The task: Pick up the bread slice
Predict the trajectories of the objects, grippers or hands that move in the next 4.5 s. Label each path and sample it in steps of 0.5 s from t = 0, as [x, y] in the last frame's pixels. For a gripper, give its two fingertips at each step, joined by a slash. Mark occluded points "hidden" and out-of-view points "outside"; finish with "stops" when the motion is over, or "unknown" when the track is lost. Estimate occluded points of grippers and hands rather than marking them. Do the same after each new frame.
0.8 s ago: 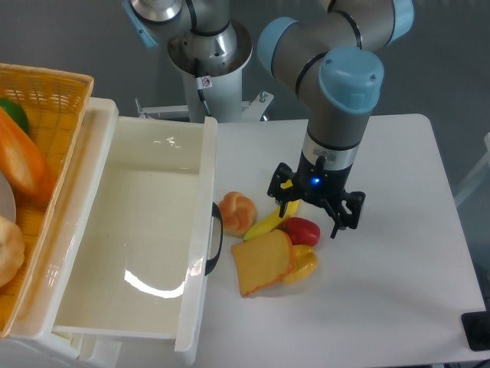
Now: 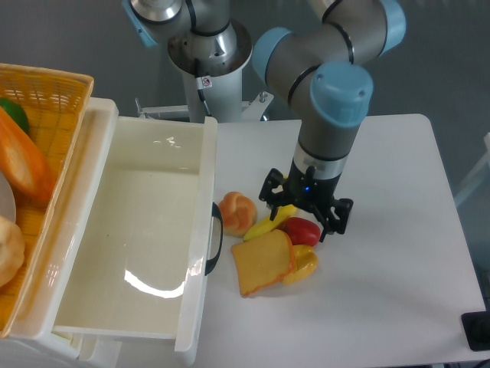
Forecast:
bread slice: [263, 262] [263, 262] [263, 262] [263, 262] [263, 262] [262, 263] [262, 264] [264, 256] [267, 249] [269, 241]
gripper: [323, 235]/[277, 216] [300, 250]/[259, 230] [298, 254]/[257, 235] [308, 255]/[268, 238] [306, 259]/[267, 241] [293, 257]/[276, 249] [284, 254]/[284, 254] [288, 246]/[288, 246] [290, 232]/[290, 232] [289, 222]/[289, 222]

